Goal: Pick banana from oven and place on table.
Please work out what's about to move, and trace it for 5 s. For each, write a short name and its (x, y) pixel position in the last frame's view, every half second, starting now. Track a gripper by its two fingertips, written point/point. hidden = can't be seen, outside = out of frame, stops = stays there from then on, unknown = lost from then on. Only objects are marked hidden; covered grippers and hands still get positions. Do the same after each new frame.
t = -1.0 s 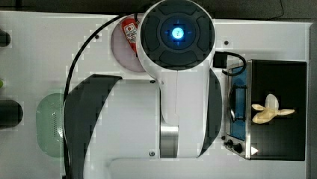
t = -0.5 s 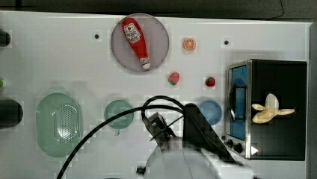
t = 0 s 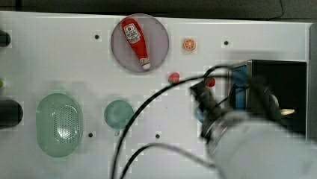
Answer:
peeled toy banana: (270, 109) (270, 109) (270, 109) hidden hidden (264, 109) stops
gripper: (218, 134)/(200, 97) (258, 121)/(244, 94) (295, 134)/(280, 109) (295, 134)/(280, 112) (281, 119)/(271, 107) (283, 116)/(275, 108) (291, 120)/(280, 111) (219, 85)/(207, 73) (141, 89)/(131, 81) (168, 109)/(162, 101) (181, 109)/(173, 97)

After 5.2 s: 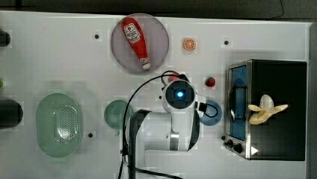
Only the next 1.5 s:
gripper: (180, 115)/(169, 98) (174, 106)/(160, 85) (182, 108)/(162, 76) (194, 112)/(172, 76)

